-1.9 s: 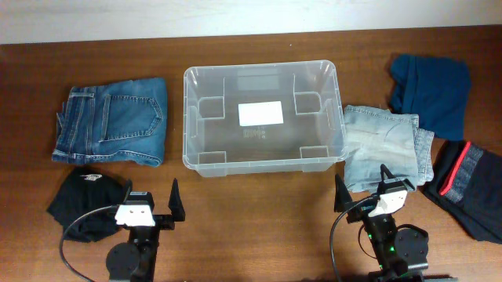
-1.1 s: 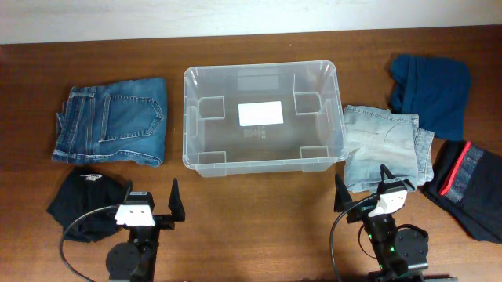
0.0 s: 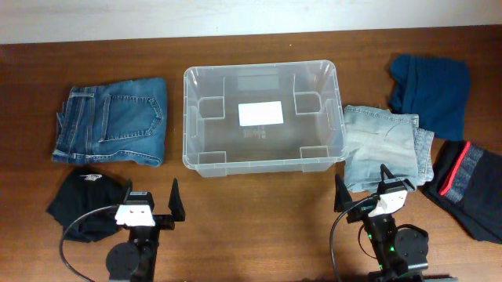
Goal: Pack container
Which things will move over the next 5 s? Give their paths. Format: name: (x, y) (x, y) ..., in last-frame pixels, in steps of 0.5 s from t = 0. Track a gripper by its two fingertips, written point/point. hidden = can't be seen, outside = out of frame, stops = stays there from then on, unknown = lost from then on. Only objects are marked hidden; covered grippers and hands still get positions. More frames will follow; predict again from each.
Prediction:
robot's right gripper: (337, 173)/(375, 164) (337, 173)/(375, 164) (337, 173)/(375, 164) (337, 173)/(375, 164) (336, 174)/(374, 164) (352, 168)/(396, 157) (378, 146)/(426, 147) (356, 131)/(400, 132) (386, 144)/(421, 172) (420, 150)/(441, 187) (391, 160)/(409, 192)

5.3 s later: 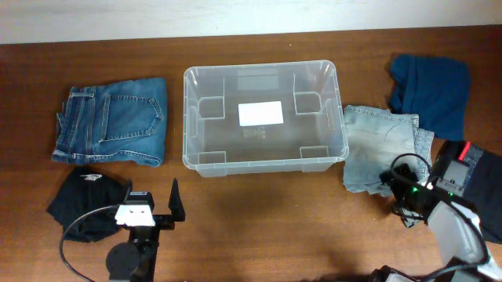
light blue folded jeans: (387, 150) (387, 150) (387, 150) (387, 150) (386, 149) (385, 147) (385, 146) (389, 149) (406, 139) (415, 108) (375, 90)
robot's right gripper: (381, 169)/(397, 199) (379, 157)/(395, 184) (383, 162)/(392, 182) (389, 162)/(398, 182) (392, 158)/(399, 181) (394, 153)/(400, 171) (393, 162)/(396, 168) (401, 155)/(401, 156) (407, 155)/(407, 155) (424, 113)/(424, 113) (398, 94)/(398, 94)

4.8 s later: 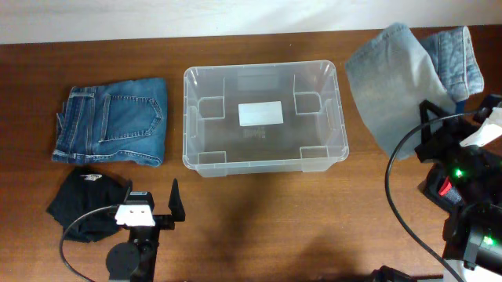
light blue folded jeans: (409, 85) (322, 97) (246, 113) (252, 99) (278, 62) (282, 69) (287, 75) (285, 81) (282, 87) (280, 97) (278, 109)
robot's right gripper: (419, 99)/(419, 99) (339, 101)/(339, 101) (269, 124)/(269, 124) (276, 112)/(276, 111) (298, 66)/(298, 66) (296, 60)/(296, 60) (290, 70)/(290, 71) (288, 77)/(289, 77) (288, 81)/(288, 81) (279, 89)/(280, 90) (280, 105)/(286, 109)

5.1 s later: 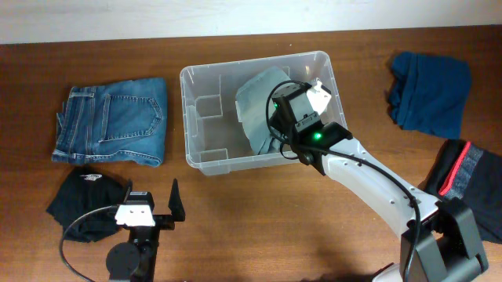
robot's right gripper: (278, 106)/(290, 113) (275, 110)/(299, 120) (291, 108)/(302, 108) (292, 117)/(292, 117) (297, 99)/(297, 99) (290, 129)/(290, 129) (290, 122)/(290, 122) (287, 124)/(287, 123) (285, 141)/(285, 141) (279, 104)/(280, 103) (366, 81)/(374, 84)

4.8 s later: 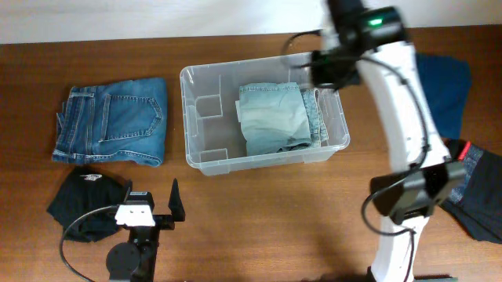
black garment with red trim: (470, 189) (470, 189) (470, 189) (470, 189) (469, 189) (468, 189) (468, 189) (468, 188) (466, 187) (464, 186) (462, 167)
robot's right gripper: (317, 79)/(321, 80) (444, 93)/(462, 106) (454, 126)/(486, 153) (445, 139)/(477, 163) (433, 151)/(465, 171) (431, 154)/(462, 173) (434, 157)/(460, 173) (432, 157)/(460, 173) (442, 165)/(457, 173) (446, 168)/(447, 168) (441, 156)/(441, 156)

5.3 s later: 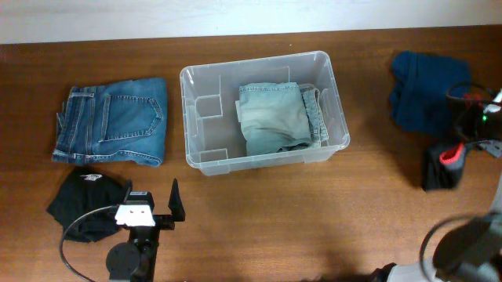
black garment with red trim: (461, 144) (380, 80) (296, 57) (286, 75) (273, 91) (247, 93) (220, 94) (200, 89) (191, 74) (210, 67) (246, 63)
robot's right gripper: (456, 127)/(457, 127) (375, 69)/(375, 69) (302, 55)/(302, 55) (295, 61)/(295, 61) (289, 75)/(289, 75) (294, 73)/(295, 73) (238, 79)/(239, 79) (213, 71)/(213, 71) (207, 65)/(207, 65) (211, 57)/(212, 57) (303, 55)/(303, 55)

